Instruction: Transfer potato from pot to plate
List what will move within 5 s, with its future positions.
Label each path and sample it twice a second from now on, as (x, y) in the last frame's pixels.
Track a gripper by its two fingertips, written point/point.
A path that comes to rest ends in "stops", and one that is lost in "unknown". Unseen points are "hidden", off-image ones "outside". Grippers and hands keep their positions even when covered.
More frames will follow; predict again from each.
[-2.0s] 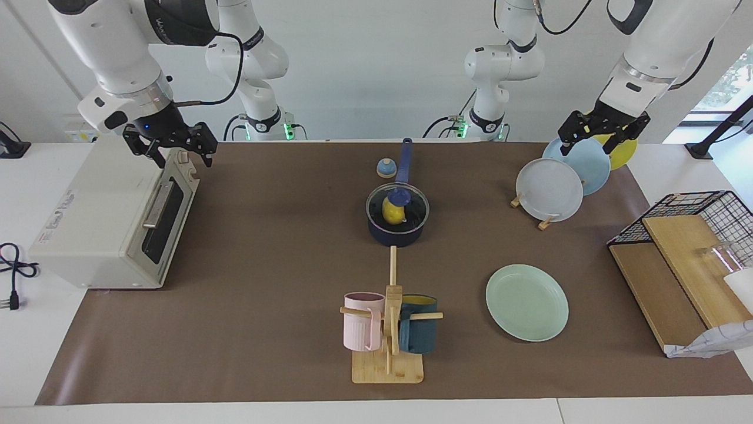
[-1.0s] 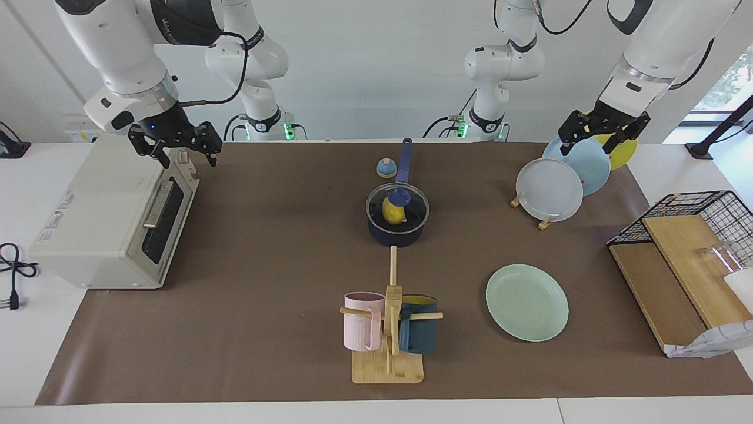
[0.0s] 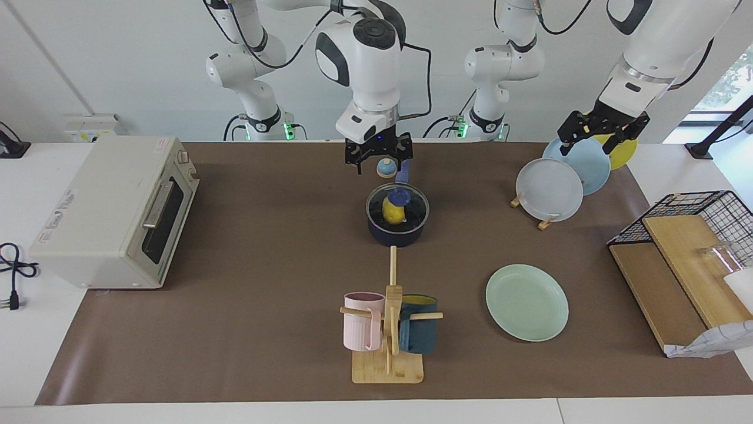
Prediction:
glass lid with blue knob: (398, 207) (398, 207) (398, 207) (398, 207) (398, 207) (398, 207) (384, 214) (321, 234) (281, 246) (244, 256) (237, 258)
robot's left gripper: (566, 153)/(606, 151) (565, 153)/(604, 152) (565, 153)/(604, 152) (564, 153)/(604, 152) (564, 153)/(604, 152) (563, 153)/(603, 152) (553, 154)/(592, 154) (512, 161)/(551, 160) (454, 169)/(489, 166) (407, 189)/(439, 185) (386, 207)/(416, 204)
robot's right gripper: (359, 172)/(395, 170) (381, 187)/(414, 183) (383, 196)/(415, 191) (383, 201)/(414, 196) (385, 203)/(411, 199) (387, 203)/(409, 199) (376, 207)/(398, 202) (308, 229)/(332, 223) (244, 246)/(268, 238) (229, 255)/(252, 247) (221, 255)/(244, 247)

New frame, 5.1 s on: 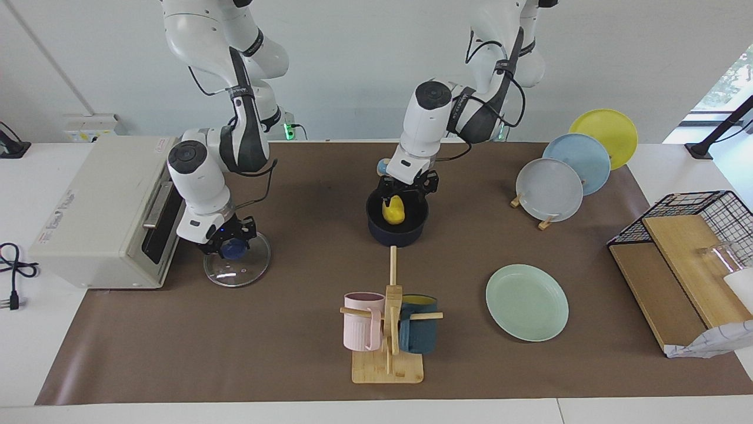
yellow potato: (393, 210) (393, 210) (393, 210) (393, 210) (392, 211) (401, 204) (452, 214) (524, 265) (527, 300) stops
robot's left gripper: (386, 207)/(416, 203) (380, 204)/(409, 199) (376, 206)/(404, 200) (377, 208)/(403, 202) (383, 209)/(398, 205) (392, 200)/(408, 196) (462, 216)/(480, 212) (527, 272)/(545, 269) (522, 297)/(540, 295) (520, 298)/(540, 297) (527, 285)/(561, 284)
robot's right gripper: (221, 255)/(244, 247) (205, 246)/(241, 236) (177, 194)/(220, 194) (165, 168)/(209, 170) (174, 155)/(217, 157) (170, 161)/(212, 163) (164, 161)/(207, 164) stops

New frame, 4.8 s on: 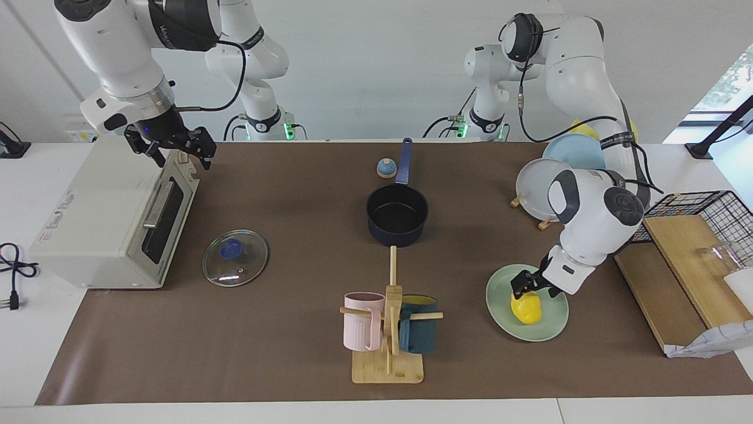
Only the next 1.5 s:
robot's left gripper: (518, 297)/(549, 295) (554, 239)/(591, 236) (570, 157)/(609, 156) (557, 154)/(594, 153)

